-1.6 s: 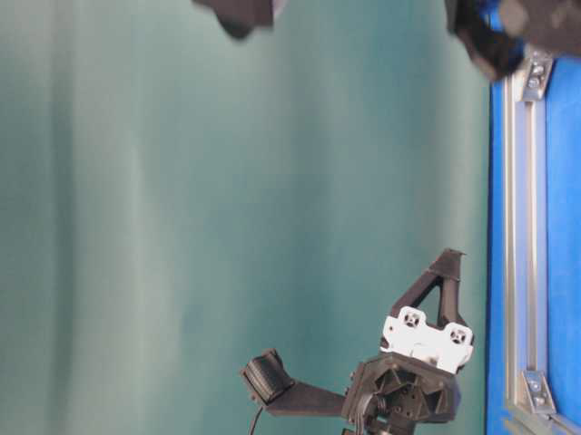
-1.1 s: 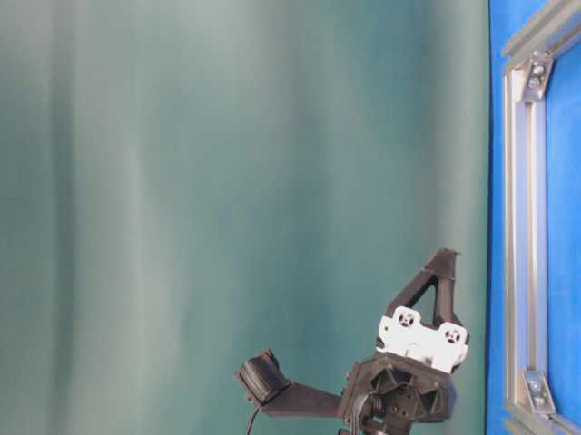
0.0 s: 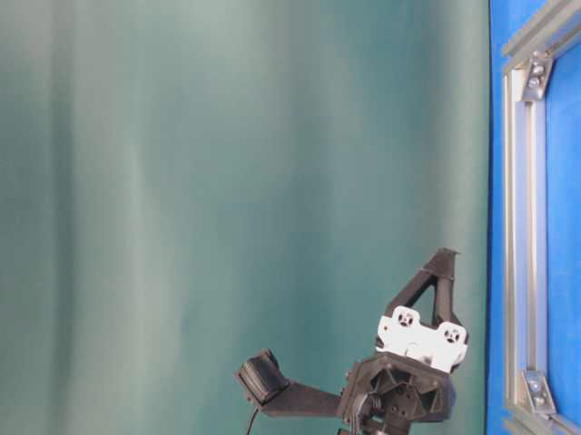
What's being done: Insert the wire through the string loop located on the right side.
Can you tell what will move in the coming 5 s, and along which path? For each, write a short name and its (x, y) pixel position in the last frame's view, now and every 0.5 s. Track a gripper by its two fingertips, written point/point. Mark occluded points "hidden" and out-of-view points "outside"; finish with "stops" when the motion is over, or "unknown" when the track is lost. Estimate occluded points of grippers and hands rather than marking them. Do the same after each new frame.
left gripper: (452, 251)/(448, 249) (452, 251)/(448, 249) (452, 251)/(448, 249) (452, 251)/(448, 249) (452, 251)/(447, 249) (451, 249)/(447, 247) (450, 247)/(446, 246) outside outside (574, 57)/(568, 54) (579, 41)/(578, 38)

